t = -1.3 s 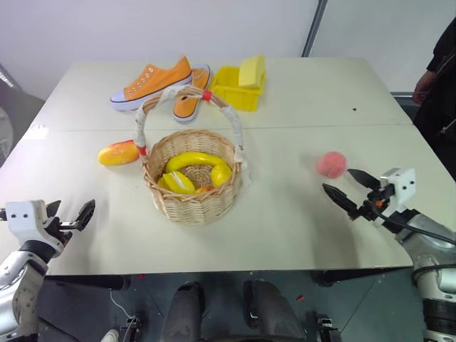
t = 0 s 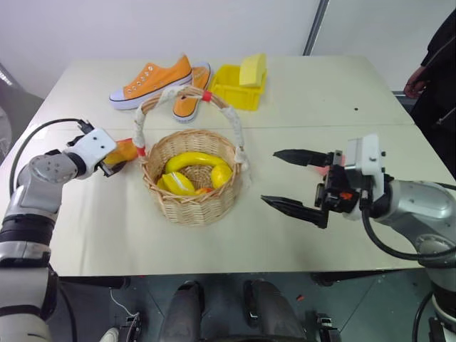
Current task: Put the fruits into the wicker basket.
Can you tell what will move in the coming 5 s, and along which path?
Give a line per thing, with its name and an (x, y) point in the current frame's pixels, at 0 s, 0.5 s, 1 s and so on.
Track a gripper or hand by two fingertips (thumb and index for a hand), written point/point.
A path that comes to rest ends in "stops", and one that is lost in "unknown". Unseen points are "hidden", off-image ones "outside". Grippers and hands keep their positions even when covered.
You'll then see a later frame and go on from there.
orange-red mango: (120, 152) (144, 151) (174, 150) (201, 148) (201, 156) (201, 163) (202, 169) (199, 164) (198, 160) (280, 131) (348, 118)
pink peach: (331, 165) (331, 165) (331, 165) (331, 165) (299, 166) (268, 167) (219, 166) (207, 171) (201, 174) (277, 141) (342, 124)
wicker basket: (191, 164) (191, 164) (191, 164) (191, 164) (191, 164) (191, 164) (191, 164) (191, 164) (191, 164) (274, 129) (344, 109)
left gripper: (114, 144)/(128, 162) (135, 144)/(153, 162) (162, 144)/(181, 162) (187, 143)/(207, 163) (173, 151)/(193, 173) (159, 159)/(179, 183) (140, 167)/(161, 190) (140, 164)/(162, 188) (147, 161)/(167, 185) (157, 157)/(177, 182) (164, 153)/(185, 178)
right gripper: (273, 154)/(260, 197) (275, 153)/(262, 195) (282, 147)/(269, 187) (289, 142)/(274, 179) (274, 144)/(259, 179) (259, 147)/(245, 178) (224, 148)/(209, 177) (238, 141)/(221, 172) (238, 134)/(220, 155) (318, 112)/(307, 122) (388, 102)/(383, 108)
human hand: (405, 90)/(411, 98) (402, 90)/(409, 98) (402, 92)/(408, 99) (403, 93)/(409, 100) (400, 94)/(406, 101) (396, 94)/(403, 101) (393, 93)/(400, 100) (392, 93)/(399, 99) (395, 93)/(401, 100) (397, 90)/(402, 96) (388, 87)/(393, 94)

